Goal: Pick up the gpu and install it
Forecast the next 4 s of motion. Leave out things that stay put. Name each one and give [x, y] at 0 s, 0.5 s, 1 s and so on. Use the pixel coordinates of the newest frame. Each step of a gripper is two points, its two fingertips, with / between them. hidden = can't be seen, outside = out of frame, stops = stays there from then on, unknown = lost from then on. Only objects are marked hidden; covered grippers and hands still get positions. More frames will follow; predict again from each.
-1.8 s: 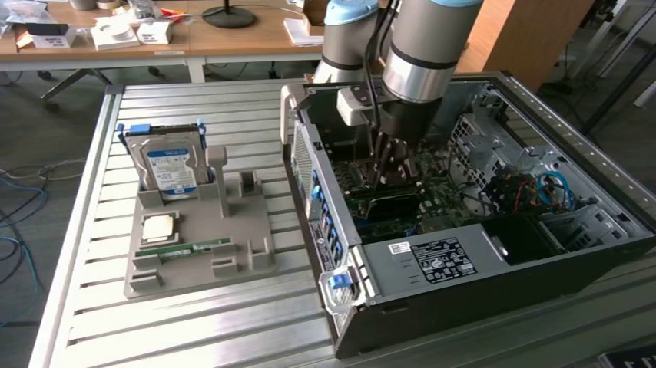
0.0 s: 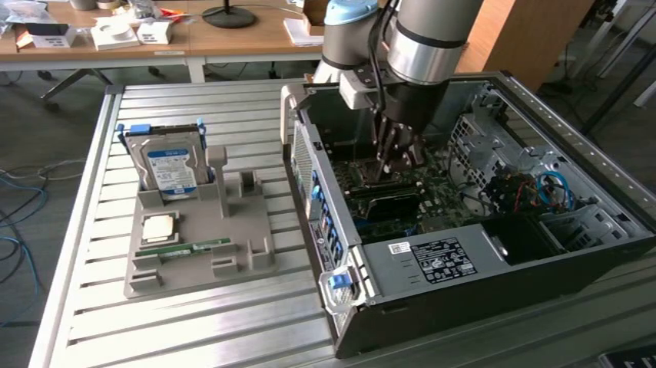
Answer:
gripper: [384, 177]/[384, 177] [385, 173]/[385, 174] [386, 170]/[386, 170] [387, 167]/[387, 167] [388, 164]/[388, 165] [388, 164]/[388, 164] [392, 164]/[392, 164] [396, 163]/[396, 163] [400, 162]/[400, 163]

